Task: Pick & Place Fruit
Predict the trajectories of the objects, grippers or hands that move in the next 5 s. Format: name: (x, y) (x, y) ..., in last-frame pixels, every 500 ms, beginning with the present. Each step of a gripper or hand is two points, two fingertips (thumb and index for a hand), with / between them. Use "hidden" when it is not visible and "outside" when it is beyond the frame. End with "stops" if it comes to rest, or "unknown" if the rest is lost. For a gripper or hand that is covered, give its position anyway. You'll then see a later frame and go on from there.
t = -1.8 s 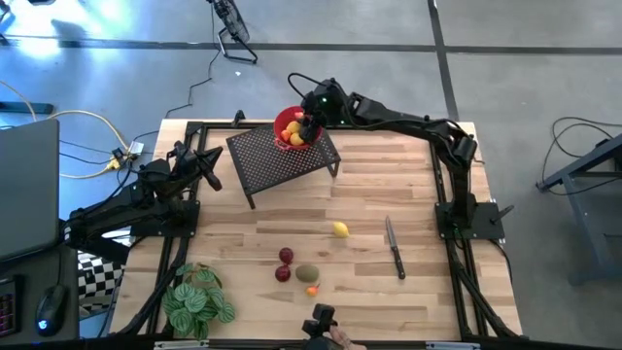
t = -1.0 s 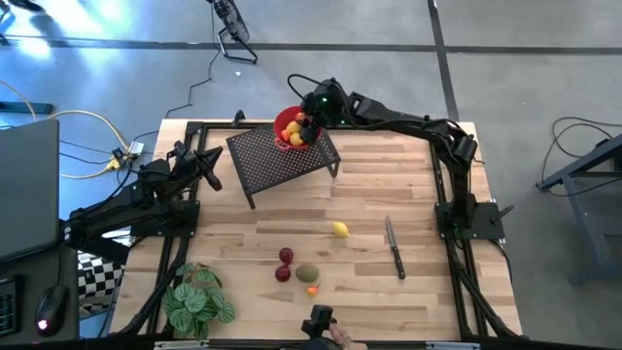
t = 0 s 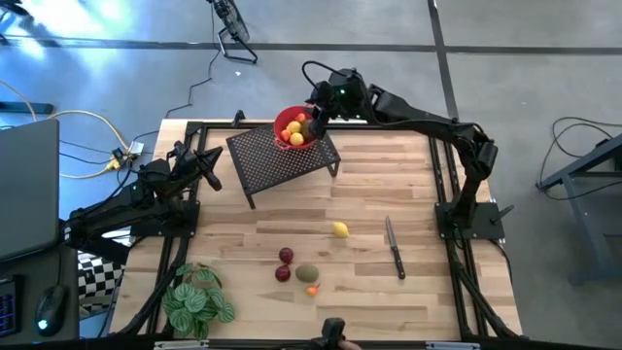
robot's right gripper: (304, 108)/(306, 103) (297, 120)/(297, 120) (285, 144)/(285, 144) (281, 157)/(281, 157) (280, 162)/(280, 162) (284, 173)/(284, 173) (308, 171)/(308, 171) (329, 176)/(329, 176) (333, 184)/(333, 184) (337, 203)/(337, 203) (339, 206)/(339, 206)

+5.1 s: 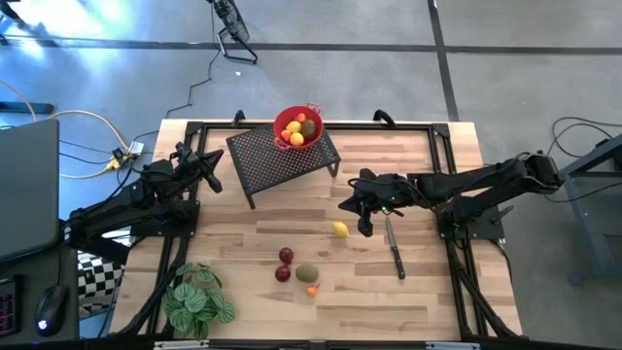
robot's right gripper: (339, 206)/(339, 206) (337, 205)/(337, 205) (335, 201)/(335, 201) (340, 213)/(340, 212) (342, 222)/(345, 205) (341, 232)/(345, 216) (338, 238)/(343, 222) stops

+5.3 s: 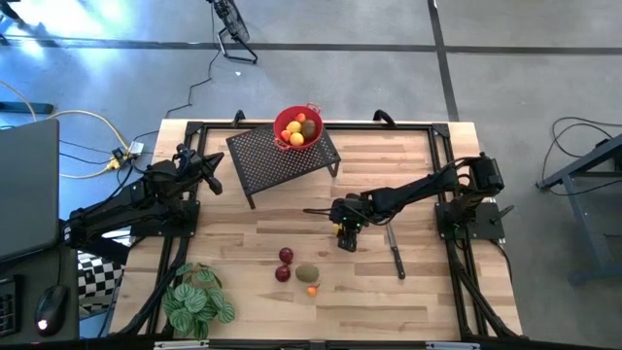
yellow lemon: (340, 228) (340, 228) (341, 227) (342, 226) (343, 226) (343, 225) (343, 225) (335, 203) (322, 174) (314, 155) (307, 137)
robot's right gripper: (337, 236)/(339, 225) (336, 238)/(339, 223) (336, 235)/(339, 220) (336, 234)/(339, 218) (336, 231)/(340, 216) (336, 229)/(339, 217) (336, 229)/(339, 218) (331, 219)/(333, 208) (314, 175)/(317, 164) (307, 165)/(309, 153) (300, 142)/(302, 128)

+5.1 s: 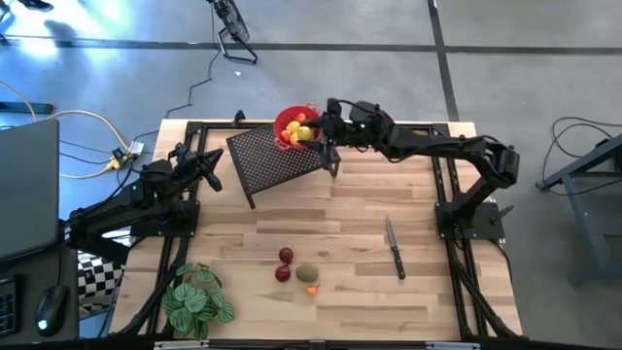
yellow lemon: (305, 133) (291, 124) (293, 124) stops
human hand: outside (311, 342)/(313, 332) (313, 340)/(318, 329) (315, 340)/(319, 329) (328, 344)/(332, 335) (340, 348)/(345, 341) outside outside outside outside outside
robot's right gripper: (299, 141)/(301, 126) (283, 126)/(285, 113) (286, 129)/(289, 117) (289, 131)/(291, 120) (289, 120)/(291, 112) (314, 127)/(314, 121) (325, 139)/(325, 139) (326, 156)/(326, 156) (349, 150)/(349, 150) (362, 150)/(362, 150) (376, 144)/(376, 144)

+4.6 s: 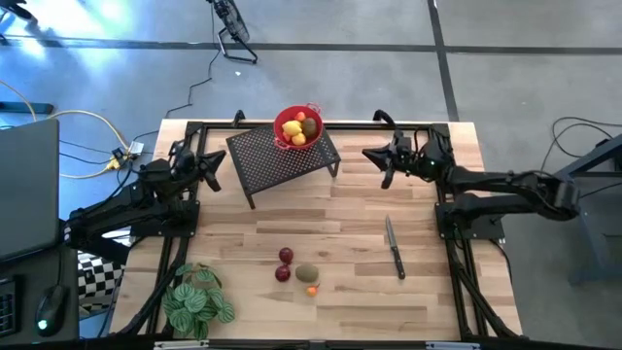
robot's left gripper: (227, 152)/(227, 152) (235, 152)/(235, 152) (262, 159)/(262, 159) (279, 177)/(279, 177) (292, 197)/(292, 197) (287, 226)/(287, 226) (284, 237)/(284, 237) (286, 238)/(286, 238) (282, 240)/(292, 246) stops
robot's right gripper: (362, 151)/(362, 151) (380, 143)/(380, 143) (392, 150)/(392, 150) (391, 150)/(391, 150) (387, 151)/(387, 151) stops

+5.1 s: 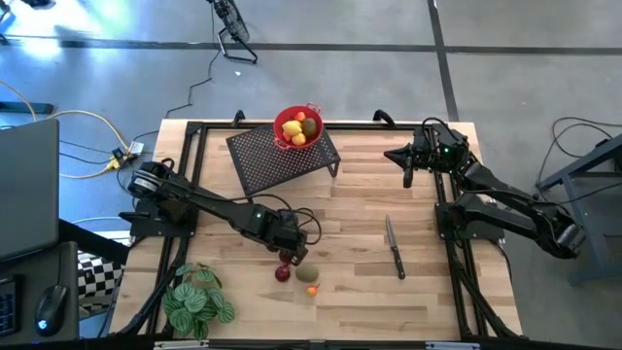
dark red round fruit: (286, 256) (280, 255) (235, 270) (227, 269) stops
dark red round fruit: (283, 274) (283, 274) (281, 330) (287, 327) (276, 327) stops
green-brown kiwi: (307, 273) (307, 273) (318, 285) (316, 287) (311, 289) stops
small orange cherry: (312, 291) (312, 291) (315, 306) stops
robot's left gripper: (282, 241)/(294, 251) (284, 251)/(296, 261) (282, 254)/(293, 263) (287, 239)/(295, 246) (297, 239)/(298, 240) (290, 260)/(290, 260) (272, 259)/(272, 259) (247, 233)/(247, 234) (235, 241)/(235, 241) (216, 243)/(216, 243) (217, 254)/(218, 256)

